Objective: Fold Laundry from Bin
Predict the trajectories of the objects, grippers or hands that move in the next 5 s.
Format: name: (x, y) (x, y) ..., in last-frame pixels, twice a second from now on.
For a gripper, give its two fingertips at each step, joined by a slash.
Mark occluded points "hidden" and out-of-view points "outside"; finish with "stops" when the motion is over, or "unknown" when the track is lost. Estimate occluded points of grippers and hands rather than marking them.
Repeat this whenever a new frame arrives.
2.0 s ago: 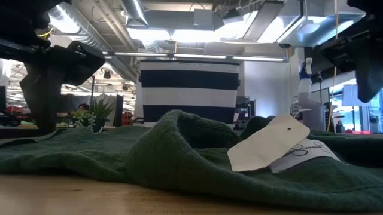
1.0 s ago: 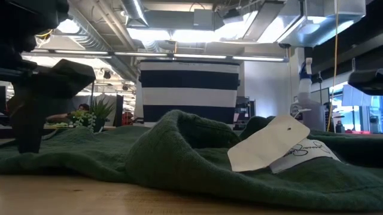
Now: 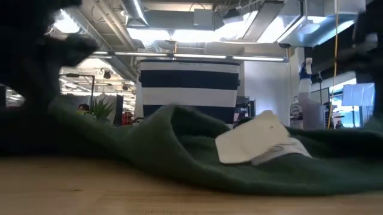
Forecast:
dark green shirt with tags: (194, 146) (195, 86) (196, 68) (193, 85) (191, 109) (191, 142) (191, 156) (191, 156) (191, 156) (192, 157) (194, 160)
robot's left gripper: (59, 107)/(59, 107) outside outside (59, 9)/(59, 9) outside outside (70, 49)/(54, 40) (129, 78)/(128, 77) (176, 65)/(174, 61) (205, 76)/(201, 70) (116, 152)/(105, 151)
robot's right gripper: (372, 112)/(371, 112) (302, 5)/(302, 5) (285, 6)/(285, 6) (312, 4)/(312, 4) outside outside outside (281, 83)/(271, 83) (292, 82)/(287, 85) (346, 95)/(336, 99) (348, 94)/(337, 97)

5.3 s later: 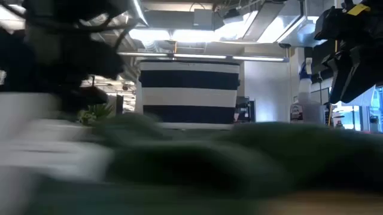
dark green shirt with tags: (194, 161) (183, 161) (174, 160) (174, 160) (174, 160) (174, 159) (174, 157) (174, 157) (169, 152) (142, 114) (118, 103)
robot's left gripper: (46, 158)/(30, 159) (116, 82)/(110, 79) (139, 78)/(118, 68) (134, 116)/(67, 108) (161, 136)/(116, 149) (137, 153)/(136, 154) (141, 140)/(141, 140) (138, 141)/(138, 141) (139, 136)/(139, 136) (149, 43)/(149, 43) (85, 23)/(85, 23)
robot's right gripper: (337, 94)/(328, 95) (301, 95)/(298, 94) (286, 89)/(284, 88) (280, 83)/(278, 84) (278, 82)/(277, 83) (285, 84)/(280, 85) (323, 104)/(306, 102) (318, 139)/(301, 130) (291, 124)/(290, 123) (233, 54)/(233, 54) (196, 47)/(196, 47)

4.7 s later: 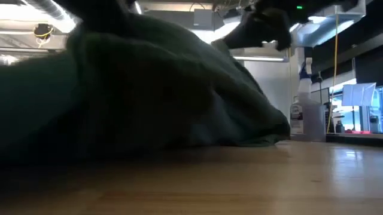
dark green shirt with tags: (129, 96) (111, 109) (117, 136) (114, 139) (112, 142) (111, 143) (111, 143) (111, 143) (111, 143) (117, 145) (132, 146)
robot's left gripper: (122, 28)/(122, 28) (60, 56)/(60, 56) (2, 132)/(2, 132) outside (45, 85)/(42, 76) (90, 72)/(87, 61) (96, 99)/(89, 91) (84, 107)/(73, 97) (65, 120)/(51, 113) (17, 157)/(13, 157) outside
robot's right gripper: (214, 42)/(214, 42) (191, 71)/(191, 71) (181, 104)/(181, 104) (180, 111)/(180, 109) (184, 108)/(186, 104) (205, 102)/(205, 99) (252, 120)/(251, 117) (265, 131)/(264, 128) (271, 142)/(269, 138) (284, 132)/(284, 132) (291, 103)/(290, 103)

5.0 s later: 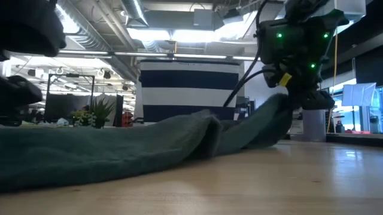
dark green shirt with tags: (132, 146) (134, 146) (136, 146) (140, 147) (141, 147) (139, 146) (137, 146) (135, 145) (126, 137) (123, 134) (123, 133)
robot's left gripper: outside outside (1, 85)/outside outside outside outside outside outside (60, 93)/(60, 93) (91, 94)/(91, 94) (99, 94)/(99, 94)
robot's right gripper: (291, 103)/(290, 103) (298, 100)/(297, 99) (271, 80)/(267, 72) (260, 74)/(255, 67) (254, 72)/(251, 66) (252, 71)/(249, 65) (250, 70)/(246, 63) (244, 66)/(240, 62) (213, 4)/(199, 10) (195, 106)/(178, 90) (188, 147)/(177, 127)

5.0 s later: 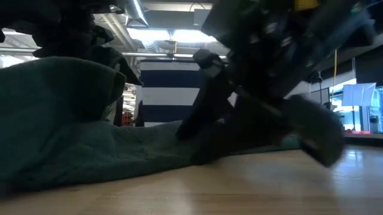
dark green shirt with tags: (123, 133) (148, 105) (178, 80) (232, 62) (227, 49) (200, 50) (145, 63) (96, 70) (100, 73) (121, 74) (129, 75)
robot's left gripper: (99, 94)/(99, 94) (97, 89)/(97, 89) (115, 13)/(115, 13) outside outside outside outside outside outside outside outside
robot's right gripper: (188, 147)/(177, 127) (184, 109)/(184, 108) outside outside outside outside outside outside outside outside outside

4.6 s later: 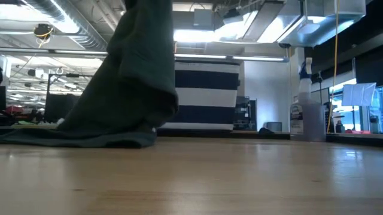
dark green shirt with tags: (126, 75) (130, 75) (135, 75) (147, 72) (177, 65) (202, 58) (206, 53) (211, 48) (215, 54) (209, 63) (194, 76)
robot's right gripper: outside outside outside outside outside outside outside outside outside (267, 15)/(267, 15) (307, 41)/(307, 41)

